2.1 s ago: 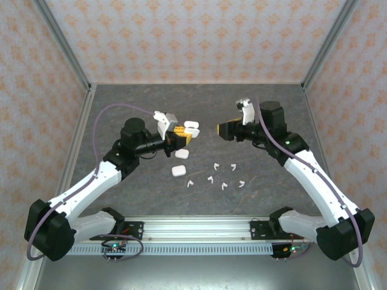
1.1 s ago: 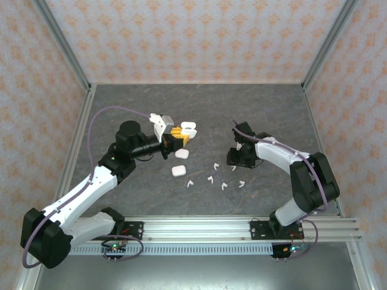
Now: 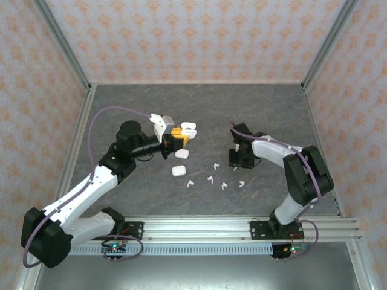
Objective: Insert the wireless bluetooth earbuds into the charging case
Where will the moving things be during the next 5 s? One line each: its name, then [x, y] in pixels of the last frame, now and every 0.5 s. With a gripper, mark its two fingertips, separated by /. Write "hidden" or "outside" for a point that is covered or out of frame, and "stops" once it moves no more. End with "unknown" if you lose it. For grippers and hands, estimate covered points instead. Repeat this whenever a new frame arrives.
white charging case: [189, 130] [194, 130] [200, 129] [202, 129] [202, 129] [202, 129] [202, 129] [201, 128] [198, 127] [190, 122] [187, 122]
white earbud: [235, 167] [226, 151] [215, 132] [209, 127] [206, 127] hidden hidden hidden [201, 127] [195, 123] [192, 122]
robot's left gripper: [186, 134]/[188, 136] [193, 133]/[195, 135] [199, 132]/[200, 134] [200, 133]/[201, 135] [200, 132]/[201, 135] [200, 132]/[201, 134] [200, 132]/[201, 134] [199, 131]/[201, 133] [197, 130]/[198, 132] [186, 124]/[188, 127] [185, 126]/[187, 128]
robot's right gripper: [233, 165]/[237, 165] [228, 145]/[233, 144] [216, 126]/[221, 124] [209, 124]/[213, 122] [207, 125]/[212, 123] [205, 127]/[210, 125] [204, 127]/[210, 125] [203, 127]/[212, 124] [213, 119]/[224, 117] [221, 145]/[230, 145] [212, 159]/[219, 158]

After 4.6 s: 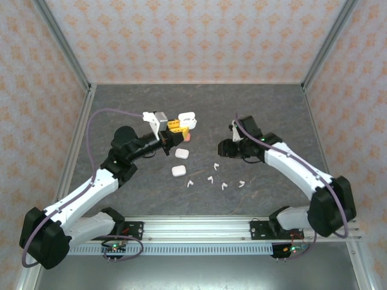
white charging case: [187, 121] [187, 122] [187, 122] [187, 122] [187, 122] [189, 125] [191, 127] [194, 129] [197, 130] stops
white earbud: [192, 121] [192, 123] [192, 123] [192, 123] [192, 123] [194, 125] [196, 128] hidden hidden hidden hidden
white earbud: [216, 166] [216, 166] [215, 167] [215, 167] [214, 167] [215, 148] [216, 127] [206, 128] [196, 129] stops
robot's left gripper: [186, 124]/[187, 127] [185, 126]/[187, 128] [185, 125]/[187, 128] [185, 125]/[187, 128] [185, 126]/[187, 128] [185, 126]/[187, 129] [189, 130]/[190, 132] [194, 133]/[196, 136] stops
robot's right gripper: [220, 150]/[229, 151] [211, 159]/[217, 158] [209, 162]/[216, 161] [212, 164]/[218, 163] [215, 166]/[219, 165] [217, 156]/[220, 156] [221, 128]/[224, 127] [205, 119]/[208, 117] [197, 125]/[199, 123] [195, 130]/[198, 126] [196, 124]/[204, 117]

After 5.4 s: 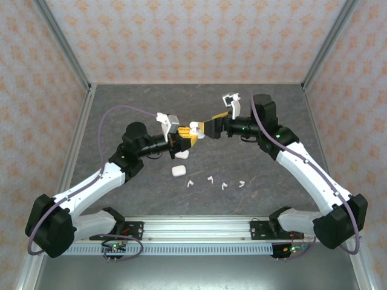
white charging case: [197, 130] [197, 130] [197, 130] [198, 132] [193, 126] [179, 113] [187, 124] stops
robot's left gripper: [195, 133]/[197, 136] [195, 133]/[197, 136] [196, 133]/[197, 136] [196, 134]/[198, 137] [191, 127]/[193, 129] [177, 110]/[179, 111] [188, 127]/[190, 127] [186, 126]/[188, 125] [183, 124]/[188, 123] [178, 123]/[185, 122] [173, 128]/[183, 129]
robot's right gripper: [201, 125]/[212, 119] [192, 132]/[200, 126] [193, 133]/[201, 125] [198, 136]/[205, 126] [220, 126]/[237, 120] [224, 126]/[241, 124] [225, 125]/[242, 124] [225, 127]/[242, 125] [225, 128]/[242, 126] [225, 129]/[243, 128] [227, 129]/[246, 129]

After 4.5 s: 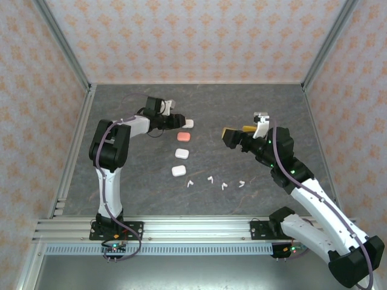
white charging case: [182, 153] [182, 153] [182, 153] [182, 153] [182, 153] [182, 153] hidden [182, 139] [187, 132] [188, 133] hidden
robot's left gripper: [177, 123]/[185, 122] [173, 128]/[183, 129] [161, 145]/[174, 145] [141, 146]/[153, 141] [137, 146]/[149, 140] [136, 146]/[149, 140] [135, 147]/[149, 140] [138, 140]/[150, 137] [160, 129]/[168, 131] [178, 132]/[184, 134] [183, 134]/[186, 135]
robot's right gripper: [225, 129]/[243, 128] [227, 129]/[246, 129] [215, 132]/[234, 131] [186, 148]/[200, 139] [180, 158]/[188, 147] [181, 159]/[188, 149] [183, 158]/[187, 152] [185, 145]/[190, 138] [190, 136]/[194, 128] [188, 138]/[192, 130] [187, 139]/[191, 131]

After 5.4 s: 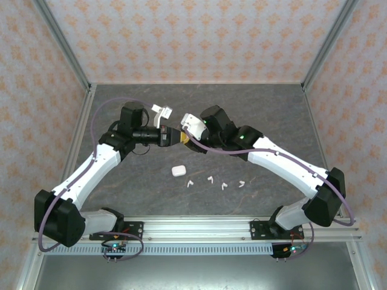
robot's right gripper: [187, 140]/[192, 133] [188, 145]/[198, 129] [197, 135]/[208, 126] [194, 130]/[204, 123] [194, 125]/[204, 118] [196, 125]/[207, 119] [219, 142]/[229, 141] [221, 174]/[230, 174] [220, 180]/[228, 179] [220, 182]/[227, 181] [222, 184]/[226, 184]

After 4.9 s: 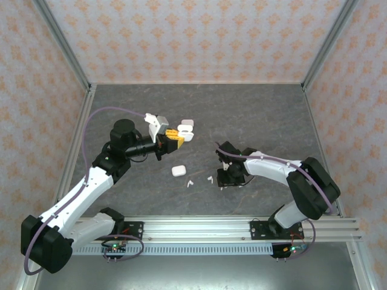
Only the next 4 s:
white charging case: [186, 133] [187, 133] [189, 133] [192, 135] [195, 136] [195, 136] [195, 136] [192, 133] [190, 131]
white earbud: [223, 186] [218, 164] [211, 147] [202, 140] [195, 134] hidden hidden [195, 132] [194, 132]
robot's left gripper: [182, 136]/[183, 138] [182, 135]/[183, 138] [186, 137]/[187, 139] [191, 140]/[192, 142] [192, 138]/[192, 141] [192, 139]/[193, 141] [192, 139]/[193, 141] [188, 136]/[189, 138] [186, 134]/[188, 137]
robot's right gripper: [221, 184]/[226, 184] [222, 175]/[225, 175] [213, 132]/[217, 131] [198, 127]/[201, 125] [192, 131]/[195, 128] [191, 134]/[194, 132] [190, 129]/[198, 123] [226, 125]/[238, 125] [241, 169]/[252, 171]

